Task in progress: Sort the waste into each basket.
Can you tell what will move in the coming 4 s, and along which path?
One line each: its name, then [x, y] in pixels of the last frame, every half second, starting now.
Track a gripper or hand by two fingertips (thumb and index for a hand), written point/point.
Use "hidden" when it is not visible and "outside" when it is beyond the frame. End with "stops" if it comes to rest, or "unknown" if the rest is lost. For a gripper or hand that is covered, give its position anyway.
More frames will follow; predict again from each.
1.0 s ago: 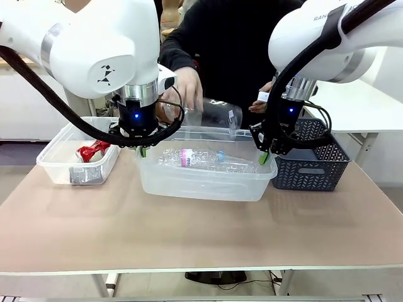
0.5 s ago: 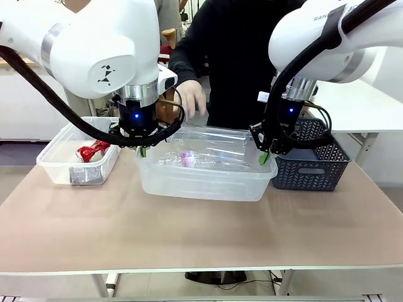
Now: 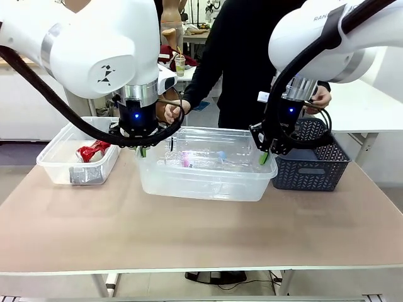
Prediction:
large translucent plastic bin: [206, 164] [206, 164] [207, 157] [210, 140] [204, 135] [204, 136] [205, 135] [207, 134] [210, 133]
wide clear plastic bottle: [212, 151] [216, 148] [218, 139] [217, 120] [210, 118] [210, 119] [211, 118] stops
clear bottle with pink label: [191, 159] [191, 159] [192, 152] [196, 133] [191, 130] stops
crumpled clear plastic bottle: [229, 167] [229, 167] [230, 160] [232, 142] [224, 137] [223, 137] [224, 137] stops
hand on the left: [176, 115]/[171, 122] [176, 119]/[168, 129] [175, 122]/[166, 133] [173, 123]/[168, 133] [169, 118]/[161, 131] [169, 119]/[161, 131] [169, 119]/[161, 131] [171, 118]/[164, 131] [174, 118]/[169, 130]
hand on the right: [312, 103]/[305, 108] [277, 114]/[271, 127] [253, 116]/[249, 136] [247, 104]/[246, 131] [244, 110]/[240, 130] stops
robot's left gripper: [143, 154]/[140, 154] [143, 154]/[140, 154] [143, 154]/[140, 154] [149, 131]/[147, 131] [150, 128]/[148, 128] [152, 128]/[149, 128] [151, 128]/[149, 128] [164, 126]/[140, 125] [173, 126]/[147, 122]
robot's right gripper: [264, 164]/[262, 163] [264, 164]/[262, 163] [264, 164]/[262, 163] [266, 142]/[264, 142] [256, 135]/[254, 135] [256, 133]/[254, 133] [256, 134]/[254, 133] [265, 130]/[244, 125] [266, 125]/[241, 118]

